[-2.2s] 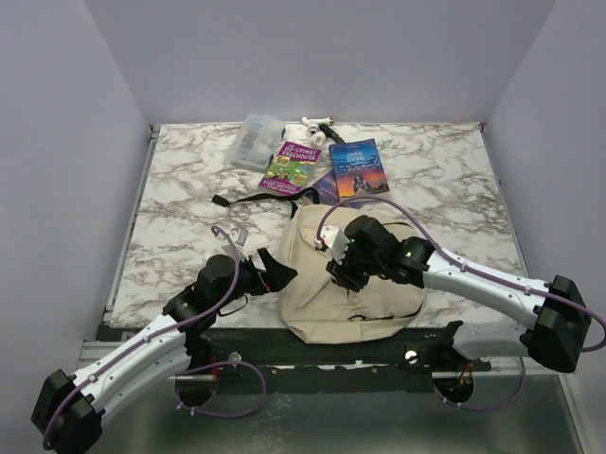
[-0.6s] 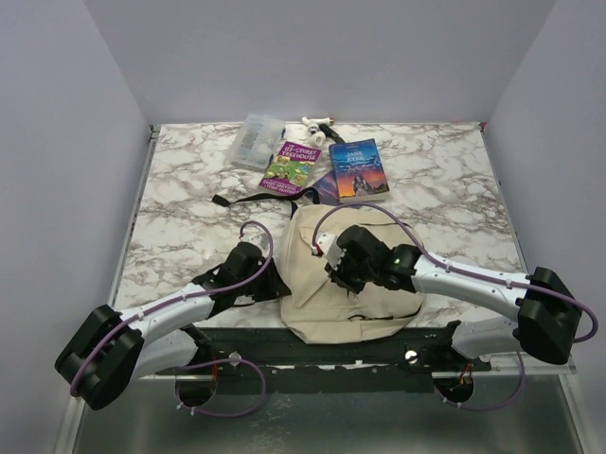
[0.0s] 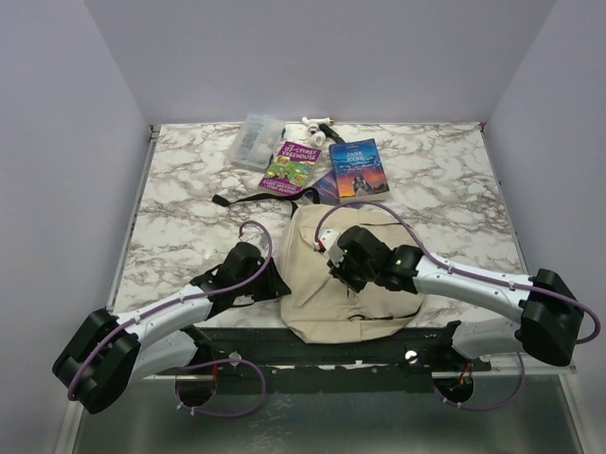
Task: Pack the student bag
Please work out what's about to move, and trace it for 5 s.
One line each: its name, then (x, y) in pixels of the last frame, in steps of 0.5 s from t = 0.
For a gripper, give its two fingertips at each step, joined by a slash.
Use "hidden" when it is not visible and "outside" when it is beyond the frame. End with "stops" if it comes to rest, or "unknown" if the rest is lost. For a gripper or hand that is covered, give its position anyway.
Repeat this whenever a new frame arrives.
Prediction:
robot's left gripper: (285, 291)/(290, 290) (284, 288)/(292, 287) (305, 276)/(324, 287) (341, 284)/(353, 289) (349, 285)/(355, 287) (353, 288)/(353, 288) (349, 302)/(349, 302) (336, 298)/(350, 307) (317, 285)/(331, 292) (319, 291)/(332, 298) (342, 300)/(354, 307)
robot's right gripper: (342, 278)/(342, 278) (345, 256)/(345, 256) (339, 264)/(339, 264) (341, 263)/(341, 263) (342, 264)/(342, 264) (346, 258)/(346, 258) (349, 219)/(349, 219) (345, 263)/(356, 262) (335, 277)/(344, 273) (334, 285)/(336, 284) (342, 271)/(342, 271)

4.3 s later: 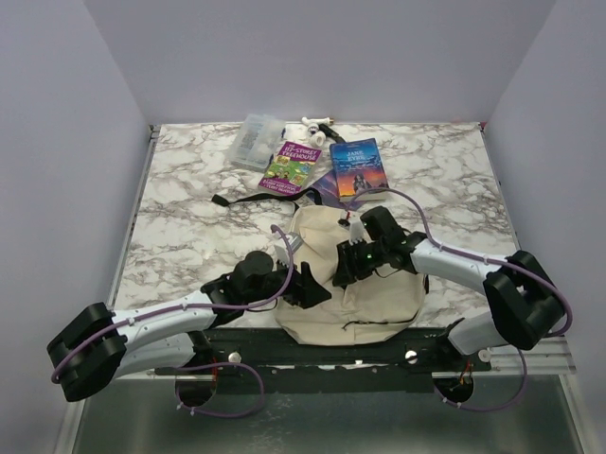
robot's left gripper: (318, 288)/(331, 295) (327, 297)/(340, 305) (344, 294)/(356, 301) (353, 293)/(353, 293) (350, 296)/(350, 296) (350, 297)/(350, 297) (350, 313)/(350, 313) (350, 314)/(350, 314) (350, 314)/(350, 314) (349, 313)/(349, 313) (349, 308)/(349, 308)
robot's right gripper: (333, 283)/(340, 280) (339, 281)/(339, 281) (345, 266)/(345, 266) (351, 264)/(351, 264) (345, 238)/(345, 238) (350, 211)/(350, 211) (346, 184)/(347, 184) (346, 225)/(355, 223) (343, 240)/(346, 238) (347, 225)/(347, 225) (346, 216)/(346, 216)

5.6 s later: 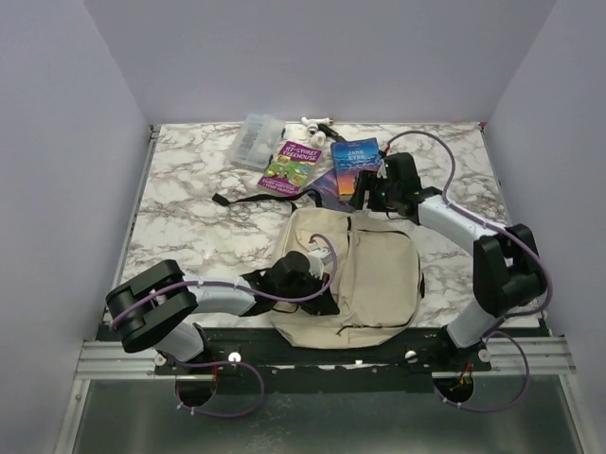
beige backpack: (346, 278) (341, 274) (340, 272) (340, 270) (340, 270) (340, 270) (340, 270) (339, 270) (335, 267) stops
robot's left gripper: (339, 310)/(339, 310) (326, 301)/(326, 301) (329, 297)/(329, 297) (331, 295)/(331, 295) (333, 295)/(333, 295) (333, 296)/(333, 296) (333, 294)/(333, 294) (330, 294)/(330, 294) (314, 286)/(314, 286) (310, 273)/(331, 285) (359, 280)/(369, 291)
robot's right gripper: (350, 203)/(372, 205) (379, 227)/(408, 236) (342, 289)/(372, 292) (353, 304)/(376, 311) (353, 315)/(372, 319) (358, 322)/(361, 323) (362, 314)/(362, 314) (367, 306)/(367, 306) (397, 279)/(397, 279) (385, 268)/(385, 268) (378, 266)/(378, 266)

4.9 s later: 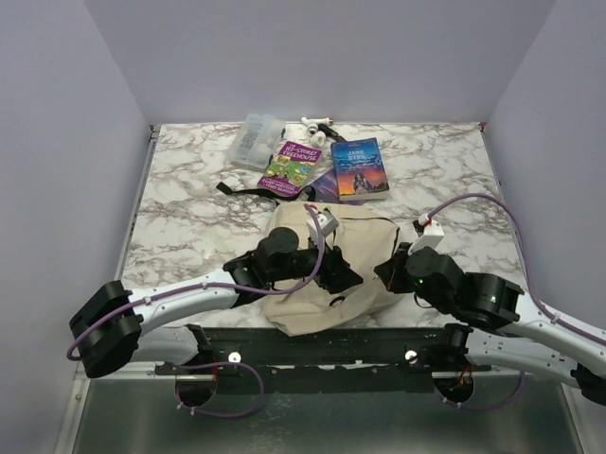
robot's left gripper: (350, 266)/(363, 279) (368, 290)/(374, 298) (366, 295)/(366, 295) (351, 304)/(351, 304) (356, 302)/(356, 302) (356, 302)/(356, 302) (359, 296)/(359, 296) (357, 294)/(357, 294) (351, 293)/(366, 309) (361, 248)/(380, 259) (366, 262)/(366, 262)
robot's right gripper: (377, 267)/(377, 267) (376, 267)/(376, 267) (381, 260)/(381, 260) (406, 229)/(406, 229) (356, 279)/(367, 278) (366, 279)/(368, 279) (373, 263)/(373, 263) (402, 235)/(402, 235) (381, 236)/(381, 236) (379, 241)/(379, 241) (384, 238)/(384, 238)

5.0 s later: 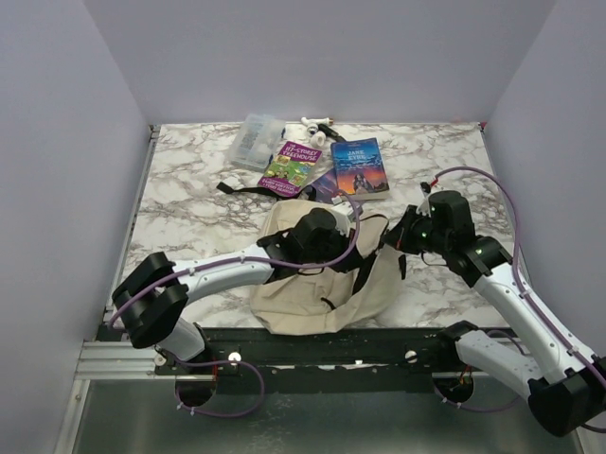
beige backpack: (327, 268) (318, 275) (312, 285) (311, 292) (314, 293) (316, 294) (321, 303) stops
robot's left gripper: (364, 263)/(364, 263) (348, 274)/(348, 274) (339, 267)/(339, 267) (340, 265)/(363, 286) (354, 239)/(381, 250) (365, 253)/(365, 253) (369, 269)/(369, 269) (362, 260)/(362, 260) (365, 259)/(374, 265) (314, 229)/(335, 234) (309, 233)/(328, 240)
robot's right gripper: (385, 237)/(385, 237) (382, 215)/(382, 215) (351, 205)/(351, 205) (353, 208)/(353, 208) (357, 209)/(357, 209) (355, 207)/(355, 207) (339, 197)/(339, 197) (346, 199)/(351, 201) (364, 217)/(387, 223) (384, 188)/(400, 206) (378, 180)/(384, 200)

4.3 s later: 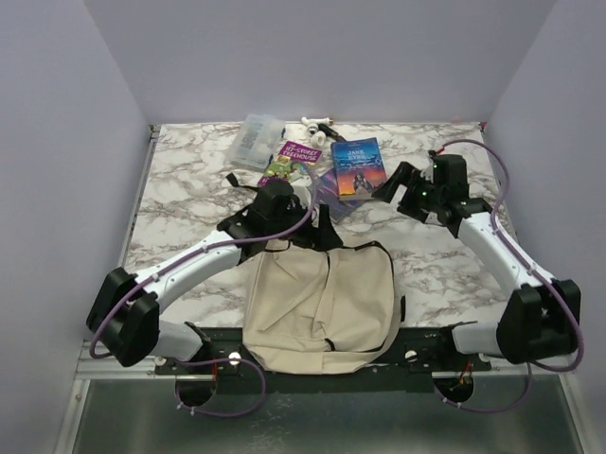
blue Jane Eyre book: (360, 168) (359, 168) (359, 168) (357, 169) (353, 169) (332, 174) (299, 181) (279, 179) (270, 173) (350, 168) (445, 174)
robot's left gripper: (324, 239)/(343, 244) (310, 230)/(330, 237) (309, 233)/(328, 240) (305, 231)/(323, 238) (285, 220)/(303, 218) (286, 222)/(290, 201) (277, 205)/(276, 201) (266, 193)/(265, 190) (258, 188)/(257, 186) (291, 222)/(293, 211) (372, 255)/(401, 265)
robot's right gripper: (375, 195)/(398, 209) (378, 184)/(387, 204) (378, 180)/(381, 197) (381, 179)/(383, 184) (385, 168)/(386, 172) (336, 179)/(336, 183) (329, 193)/(328, 197) (297, 201)/(296, 217) (278, 198)/(279, 207) (338, 183)/(344, 187) (452, 183)/(461, 187)

